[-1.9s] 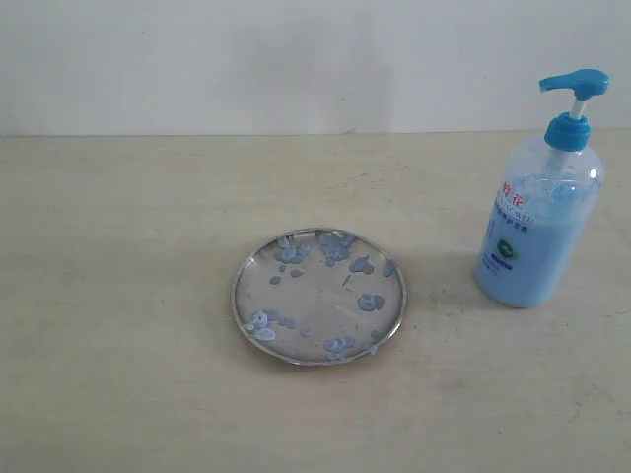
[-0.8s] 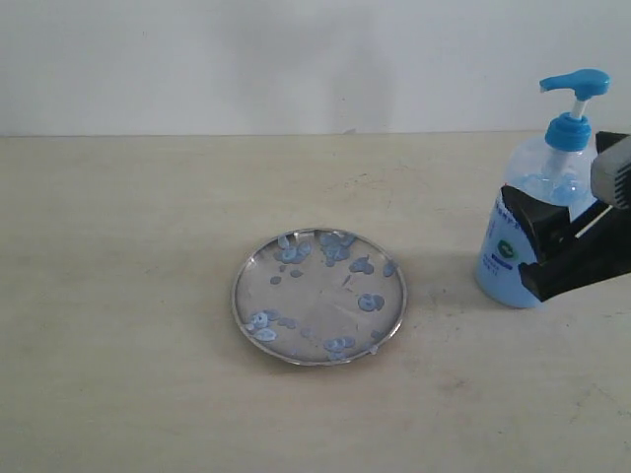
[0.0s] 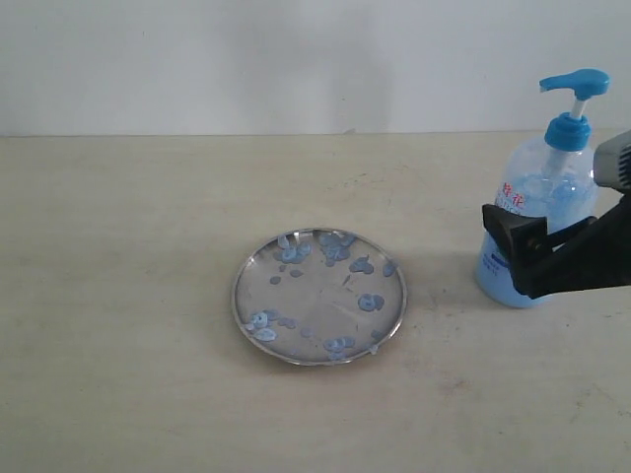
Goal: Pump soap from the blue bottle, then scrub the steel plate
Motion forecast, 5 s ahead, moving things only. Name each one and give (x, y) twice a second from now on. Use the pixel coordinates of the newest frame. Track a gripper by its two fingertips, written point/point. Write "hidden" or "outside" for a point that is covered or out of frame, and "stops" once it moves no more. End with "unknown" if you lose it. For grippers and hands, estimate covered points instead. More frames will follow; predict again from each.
blue soap pump bottle: (541, 205) (541, 205) (541, 205) (540, 204) (535, 197) (529, 191) (528, 191) (522, 190) (499, 188) (470, 187) (467, 188)
robot's left gripper: outside outside outside outside outside outside outside outside outside outside (112, 86)/(114, 87)
robot's right gripper: (492, 208)/(600, 163) (501, 213)/(610, 166) (518, 199)/(629, 148) (500, 202)/(604, 176) (471, 215)/(561, 193) (483, 207)/(556, 192) (483, 208)/(555, 194) (472, 210)/(541, 193) (449, 216)/(513, 192) (428, 226)/(485, 193) (427, 228)/(484, 195)

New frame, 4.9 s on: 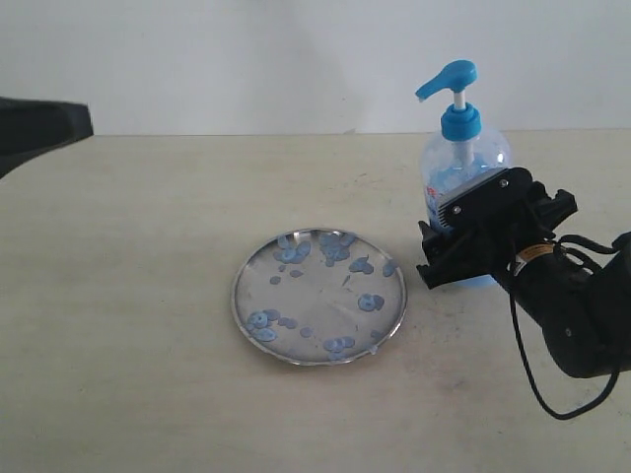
blue soap pump bottle: (467, 188) (467, 189) (466, 189) (467, 190) (467, 190) (471, 190) (476, 189) stops
robot's left gripper: (81, 120)/(83, 120) (312, 48)/(315, 51) (449, 2)/(453, 4) (462, 62)/(465, 64) (469, 60)/(472, 62) (476, 95)/(479, 96) (472, 55)/(475, 58) outside outside outside outside
robot's right gripper: (427, 228)/(485, 195) (427, 230)/(484, 197) (427, 232)/(484, 198) (428, 233)/(484, 199) (428, 234)/(484, 201) (430, 236)/(487, 203) (430, 235)/(488, 204) (429, 231)/(491, 213) (417, 235)/(495, 213) (488, 141)/(590, 122) outside

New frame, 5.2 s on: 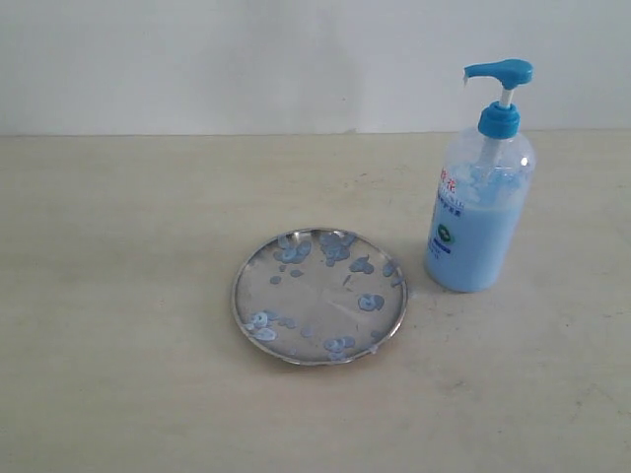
robot's left gripper: outside outside outside outside (57, 63)/(63, 63) (295, 387)/(298, 389) (295, 220)/(298, 221) (342, 244)/(344, 245) (321, 288)/(323, 289) (266, 301)/(267, 303) (310, 276)/(312, 278)

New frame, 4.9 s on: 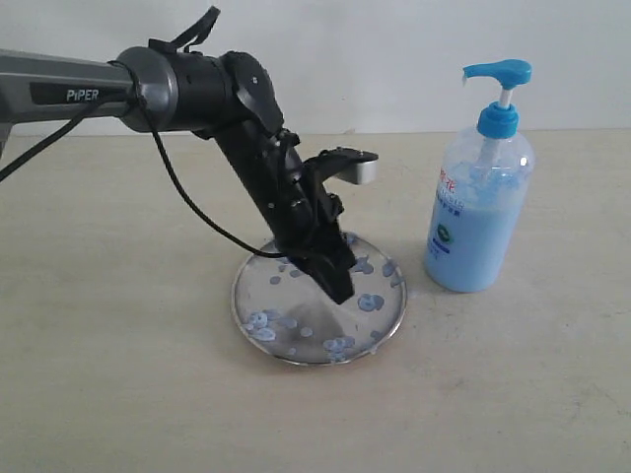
robot's left gripper: (348, 295)/(350, 297) (314, 208)/(317, 209) (86, 68)/(91, 70) outside outside outside outside outside stops

